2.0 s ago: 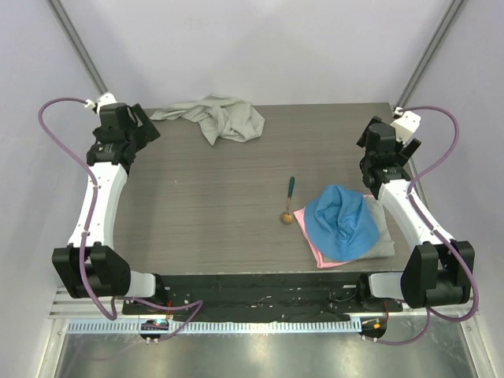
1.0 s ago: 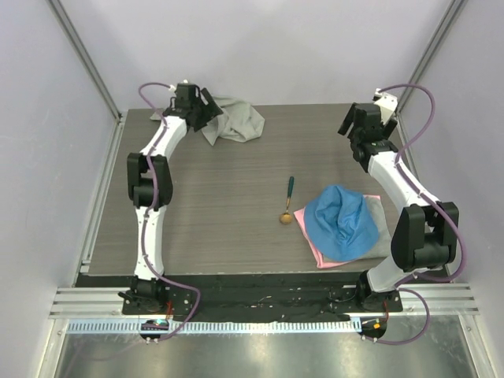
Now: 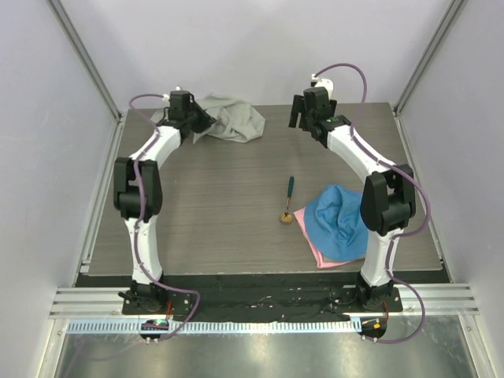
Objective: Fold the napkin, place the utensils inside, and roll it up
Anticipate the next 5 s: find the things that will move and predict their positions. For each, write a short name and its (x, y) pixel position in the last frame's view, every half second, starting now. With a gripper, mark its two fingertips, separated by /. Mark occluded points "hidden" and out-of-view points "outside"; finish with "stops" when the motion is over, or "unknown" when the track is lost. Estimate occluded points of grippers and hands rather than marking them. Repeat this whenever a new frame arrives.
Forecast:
grey cloth napkin: (220, 119) (217, 142) (221, 153) (222, 156) (222, 156) (222, 156) (222, 156) (221, 156) (206, 163) (202, 163) (200, 162)
robot's left gripper: (215, 120)/(216, 120) (229, 160)/(230, 160) (186, 173)/(209, 163) (155, 180)/(168, 171) (161, 175)/(170, 169) (163, 177)/(171, 173) (165, 179)/(169, 177) (168, 177)/(168, 177) (134, 167)/(134, 167) (133, 169)/(133, 169) (129, 157)/(129, 157)
robot's right gripper: (295, 120)/(318, 123) (269, 129)/(291, 129) (256, 170)/(277, 166) (249, 184)/(270, 179) (249, 188)/(269, 183) (252, 188)/(273, 184) (255, 191)/(275, 187) (254, 197)/(273, 192) (239, 203)/(258, 197) (224, 197)/(242, 193) (232, 191)/(232, 191)

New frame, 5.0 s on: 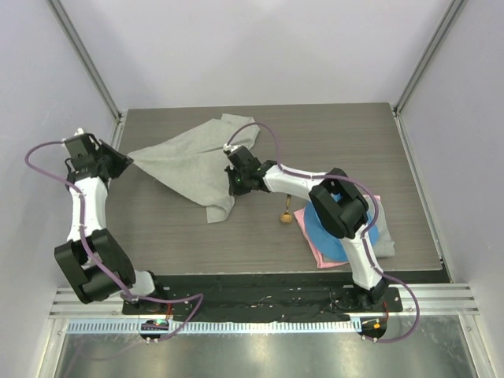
grey cloth napkin: (201, 162) (189, 151) (196, 166) (199, 174) (199, 174) (192, 162) (177, 138) (170, 131) (189, 168) (198, 177) (198, 174)
robot's left gripper: (131, 160)/(131, 160) (112, 140)/(112, 140) (130, 172)/(130, 172) (132, 173)/(132, 173) (132, 173)/(132, 173) (132, 173)/(132, 173) (110, 123)/(110, 123) (35, 82)/(35, 82) (65, 85)/(65, 85) (123, 140)/(131, 134) (124, 135)/(143, 122)
robot's right gripper: (232, 193)/(232, 193) (243, 137)/(254, 133) (254, 196)/(271, 189) (250, 206)/(265, 200) (249, 209)/(260, 204) (254, 205)/(254, 204) (255, 144)/(255, 144) (298, 95)/(298, 95) (292, 69)/(293, 69) (254, 119)/(265, 118) (264, 105)/(284, 104)

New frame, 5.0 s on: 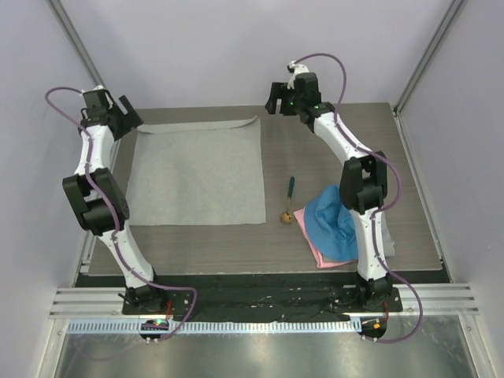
grey cloth napkin: (198, 174) (198, 174) (198, 176) (200, 193) stops
robot's left gripper: (123, 135)/(142, 122) (175, 165)/(193, 153) (180, 196)/(195, 181) (169, 216)/(186, 199) (196, 184)/(216, 175) (224, 212)/(244, 209) (222, 216)/(242, 212) (222, 216)/(242, 211) (222, 217)/(242, 212) (221, 218)/(242, 213) (223, 220)/(243, 216)
robot's right gripper: (265, 107)/(284, 107) (247, 130)/(264, 130) (241, 179)/(257, 178) (244, 206)/(261, 202) (221, 147)/(240, 143) (227, 143)/(242, 145) (227, 133)/(240, 137) (237, 119)/(249, 125) (240, 116)/(251, 121) (237, 137)/(247, 144) (233, 131)/(242, 139)

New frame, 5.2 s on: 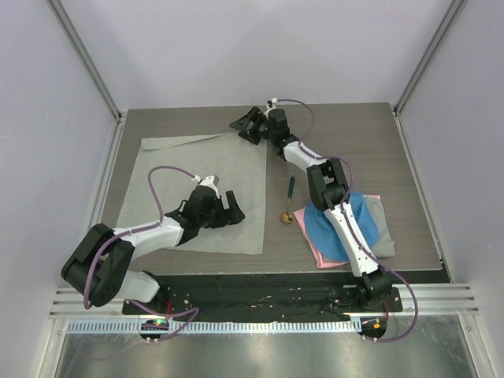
robot's left gripper: (223, 219)/(244, 216) (225, 219)/(246, 215) (187, 169)/(211, 161) (145, 172)/(162, 158) (136, 154)/(146, 145) (139, 154)/(146, 147) (141, 148)/(142, 147) (139, 135)/(140, 129) (141, 143)/(145, 126) (193, 146)/(210, 141) (255, 231)/(266, 241)
robot's right gripper: (229, 127)/(237, 136) (221, 122)/(228, 132) (224, 111)/(232, 118) (240, 120)/(253, 122) (228, 191)/(243, 189) (227, 193)/(243, 191) (228, 193)/(244, 192) (228, 200)/(244, 200) (235, 204)/(252, 203) (276, 192)/(297, 193) (312, 167)/(333, 173)

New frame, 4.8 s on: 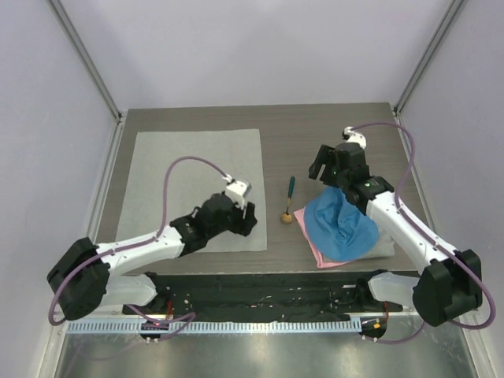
grey cloth napkin: (194, 191) (194, 191) (194, 191) (194, 191) (194, 191) (194, 191) (194, 191) (192, 189) (185, 185) (174, 174) (171, 171)
robot's left gripper: (242, 212)/(256, 219) (266, 247)/(275, 257) (265, 241)/(274, 252) (267, 241)/(275, 250) (267, 242)/(275, 249) (264, 242)/(273, 250) (266, 244)/(268, 246) (244, 213)/(244, 213) (201, 183)/(202, 183) (166, 146)/(166, 146) (150, 141)/(150, 141)
robot's right gripper: (310, 169)/(330, 175) (311, 175)/(331, 180) (310, 176)/(330, 182) (309, 176)/(329, 182) (310, 176)/(329, 181) (310, 176)/(329, 181) (310, 176)/(330, 181) (310, 177)/(330, 181) (305, 178)/(325, 182) (299, 167)/(318, 171) (296, 165)/(315, 169)

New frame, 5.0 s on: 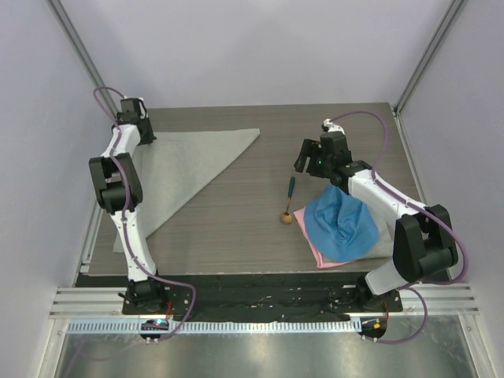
gold spoon with green handle: (289, 201) (289, 201) (289, 201) (289, 201) (289, 201) (289, 201) (289, 201) (289, 200) (283, 197) (272, 192) (268, 190)
robot's left gripper: (150, 142)/(150, 142) (146, 131)/(146, 131) (145, 137)/(145, 136) (141, 136)/(141, 136) (141, 134)/(142, 133) (132, 130)/(151, 125) (165, 130)/(188, 124) (183, 167)/(206, 163) (209, 183)/(229, 180) (244, 199)/(258, 196) (255, 205)/(266, 203)
robot's right gripper: (296, 165)/(315, 169) (294, 165)/(313, 169) (290, 167)/(309, 172) (285, 165)/(304, 169) (283, 166)/(302, 170) (285, 167)/(304, 171) (279, 184)/(296, 185) (284, 186)/(298, 186) (289, 187)/(290, 187) (275, 176)/(277, 176) (268, 173)/(271, 173)

